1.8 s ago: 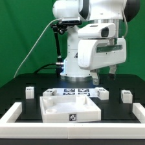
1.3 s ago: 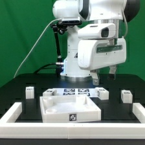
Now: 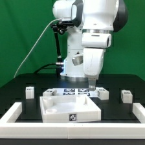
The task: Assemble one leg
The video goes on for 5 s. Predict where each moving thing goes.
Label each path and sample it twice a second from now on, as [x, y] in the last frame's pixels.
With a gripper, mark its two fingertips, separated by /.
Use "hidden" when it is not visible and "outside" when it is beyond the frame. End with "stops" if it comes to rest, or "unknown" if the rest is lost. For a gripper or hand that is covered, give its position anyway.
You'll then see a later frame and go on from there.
white square tabletop: [69, 109] [69, 109] [69, 109] [69, 109] [69, 109] [69, 110] [68, 111] [78, 111] [98, 113] [110, 115] [112, 115]
gripper: [92, 90]/[94, 85] [78, 92]/[75, 87] [76, 93]/[72, 87] [70, 98]/[67, 91] [68, 105]/[65, 98] [67, 103]/[66, 100] [67, 102]/[66, 101] [76, 102]/[76, 102] [97, 105]/[97, 105] [108, 107]/[108, 106] [110, 109]/[107, 104]

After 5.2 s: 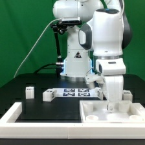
gripper: [110, 110]/[106, 104] [110, 110]/[106, 103] [114, 89]/[112, 85] [111, 91]/[116, 87] [114, 92]/[130, 88] [118, 91]/[137, 89] [120, 91]/[139, 90] [119, 90]/[138, 89] [117, 93]/[135, 92] [118, 95]/[136, 94] [117, 97]/[135, 96]

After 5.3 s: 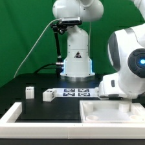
white table leg with tags: [126, 96] [127, 89] [127, 83] [129, 77] [130, 71] [131, 78] [132, 80] [134, 85] [135, 96] [136, 101] [136, 105]
gripper: [121, 97]/[132, 96] [122, 97]/[130, 96] [122, 76]/[130, 75] [123, 80]/[132, 79] [125, 72]/[134, 70] [125, 77]/[135, 76] [126, 76]/[136, 75] [127, 81]/[137, 80] [131, 90]/[142, 88] [130, 97]/[141, 96] [130, 102]/[140, 101]

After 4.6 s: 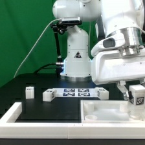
white table leg with tags: [137, 102] [136, 106] [134, 107] [134, 107] [134, 107] [134, 107] [134, 107] [135, 106] [135, 106] [136, 107] [137, 107]
gripper: [131, 98]/[141, 97] [130, 103]/[140, 101] [125, 103]/[142, 101] [122, 103]/[144, 101] [122, 93]/outside [123, 100]/outside [124, 103]/outside [131, 101]/[141, 99] [129, 102]/[142, 101] [129, 100]/[137, 102] [129, 99]/[137, 102]

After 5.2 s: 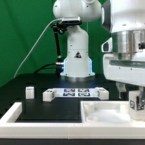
gripper: [125, 99]/[139, 103] [124, 99]/outside [126, 101]/outside [130, 102]/outside [132, 102]/[144, 102] [129, 103]/[140, 104] [129, 103]/[139, 104] [124, 102]/outside [123, 102]/outside [124, 100]/outside [126, 100]/outside

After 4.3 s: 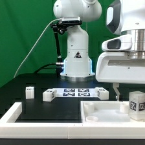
white square tabletop: [113, 116] [112, 116] [110, 116] [110, 115] [112, 115] stops
gripper: [123, 101]/outside [123, 101]/outside [127, 100]/outside [132, 100]/[143, 100] [128, 102]/[141, 103] [128, 101]/[136, 103] [129, 100]/[134, 103] [122, 97]/[142, 103] [124, 97]/outside [123, 98]/outside [130, 98]/[142, 98]

